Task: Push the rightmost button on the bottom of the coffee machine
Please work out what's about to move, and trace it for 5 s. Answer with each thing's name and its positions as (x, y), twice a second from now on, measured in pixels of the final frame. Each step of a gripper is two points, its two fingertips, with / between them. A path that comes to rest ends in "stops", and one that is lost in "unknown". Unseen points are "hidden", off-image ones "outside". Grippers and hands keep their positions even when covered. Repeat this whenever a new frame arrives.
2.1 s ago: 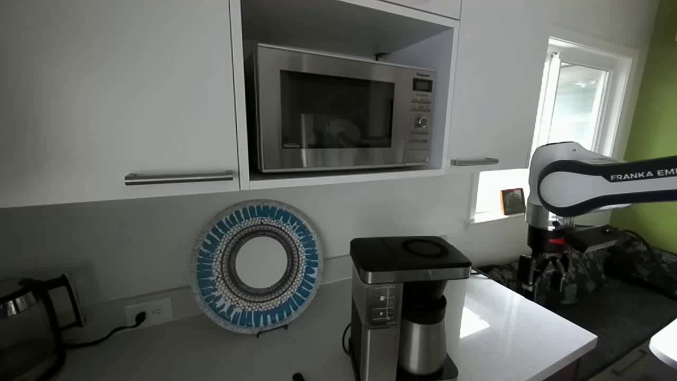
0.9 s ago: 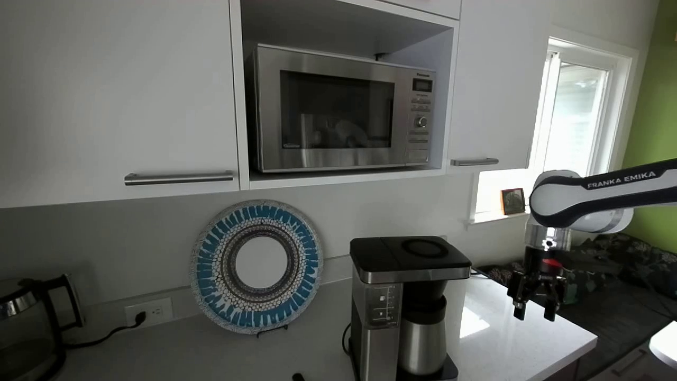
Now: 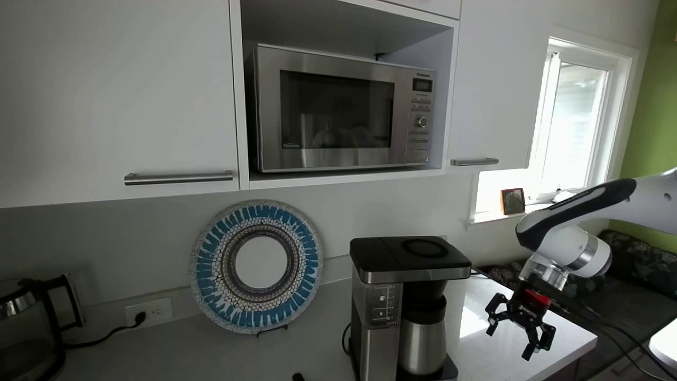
gripper: (524, 359)/(491, 337) (516, 364)/(483, 340) outside/(491, 355) (523, 377)/(490, 349) (513, 365)/(484, 337) (513, 364)/(483, 337) (497, 357)/(471, 330) (474, 344)/(460, 330) (460, 341)/(460, 341) (458, 346)/(458, 346) (453, 346)/(452, 346)

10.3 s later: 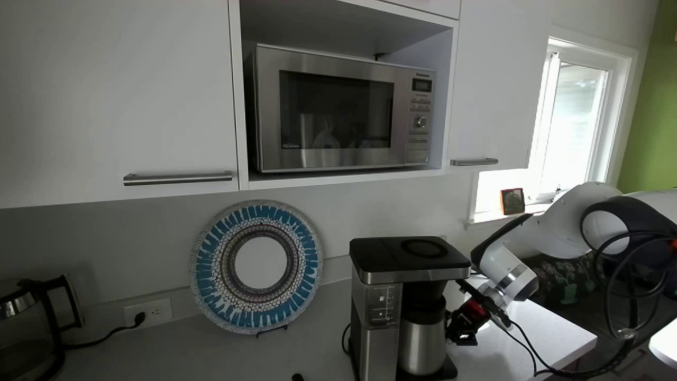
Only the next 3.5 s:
gripper: (438, 347)/(438, 346) (438, 347)/(438, 347) (439, 347)/(439, 347) (455, 349)/(453, 346) (486, 345)/(469, 332) (518, 333)/(487, 314) (546, 324)/(512, 310) (568, 316)/(533, 307)

